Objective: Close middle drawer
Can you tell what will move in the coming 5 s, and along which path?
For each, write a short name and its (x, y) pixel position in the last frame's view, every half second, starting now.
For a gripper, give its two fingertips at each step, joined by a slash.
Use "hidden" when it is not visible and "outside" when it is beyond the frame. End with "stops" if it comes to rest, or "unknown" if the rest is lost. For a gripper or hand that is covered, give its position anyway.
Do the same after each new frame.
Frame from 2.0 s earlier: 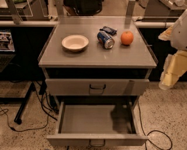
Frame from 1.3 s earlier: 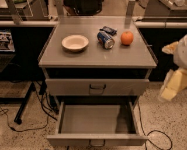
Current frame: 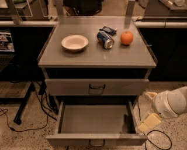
robot gripper: (145, 93)/(138, 130) (142, 97)/(135, 129) (140, 102)/(135, 125) (138, 108)/(136, 121) (136, 114)/(136, 117) (136, 123)/(136, 126) (136, 130)/(136, 133) (136, 132)/(136, 135) (136, 136)/(137, 139) (138, 141)/(139, 144) (138, 142)/(139, 144)

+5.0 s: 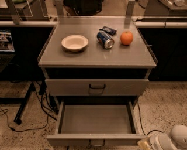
gray drawer with black handle: (97, 124) (97, 120) (97, 116) (97, 112) (97, 111) (97, 109) (96, 105) (96, 103) (96, 102) stops
robot gripper: (138, 142)/(139, 144) (135, 136)/(136, 138) (131, 131)/(132, 134) (130, 128)/(131, 130) (129, 126)/(130, 129) (127, 122)/(128, 124) (126, 115)/(127, 118) (124, 112)/(125, 114) (123, 109)/(124, 111) (123, 107)/(124, 109) (122, 106)/(123, 109)

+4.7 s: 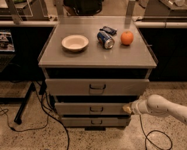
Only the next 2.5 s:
robot gripper: (123, 107)/(124, 109) (122, 106)/(123, 109) (122, 106)/(124, 108) (129, 114)/(130, 116) (131, 117)/(132, 119) (130, 118)/(131, 120)

